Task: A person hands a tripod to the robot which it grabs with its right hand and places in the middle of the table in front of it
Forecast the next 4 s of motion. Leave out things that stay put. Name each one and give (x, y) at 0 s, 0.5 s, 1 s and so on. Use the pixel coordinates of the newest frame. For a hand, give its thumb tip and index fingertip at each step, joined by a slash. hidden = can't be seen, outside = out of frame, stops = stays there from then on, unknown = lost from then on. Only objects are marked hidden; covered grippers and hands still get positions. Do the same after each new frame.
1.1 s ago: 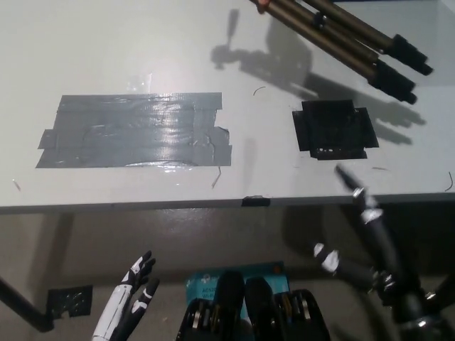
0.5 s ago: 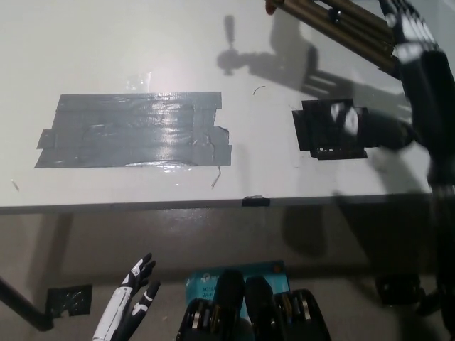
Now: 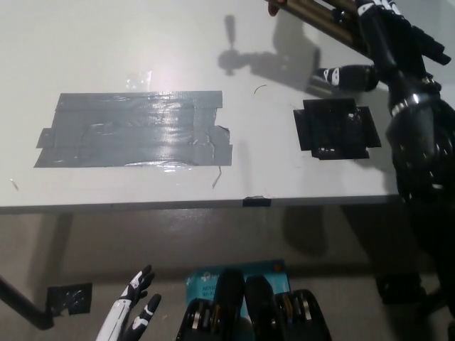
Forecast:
bronze and black folded tripod: (334, 7) (344, 12) (345, 12) (347, 18) (344, 27) (330, 72) (340, 107) (350, 101) (353, 99)
left robot hand: (159, 295)/(150, 266) (158, 293)/(151, 264) (158, 289)/(152, 260) (157, 281)/(153, 251) (157, 281)/(152, 250) (158, 278)/(153, 246) (161, 274)/(154, 242) (164, 275)/(155, 243) (167, 276)/(155, 243)
right robot hand: (317, 73)/(351, 0) (319, 51)/(342, 0) (326, 27)/(345, 1) (328, 33)/(350, 3) (324, 41)/(343, 9) (317, 88)/(323, 42) (326, 123)/(322, 65) (335, 115)/(329, 61) (329, 105)/(327, 43)
human hand: (273, 14)/(282, 1) (286, 23)/(296, 7) (297, 22)/(314, 4) (301, 29)/(314, 12) outside outside outside outside outside

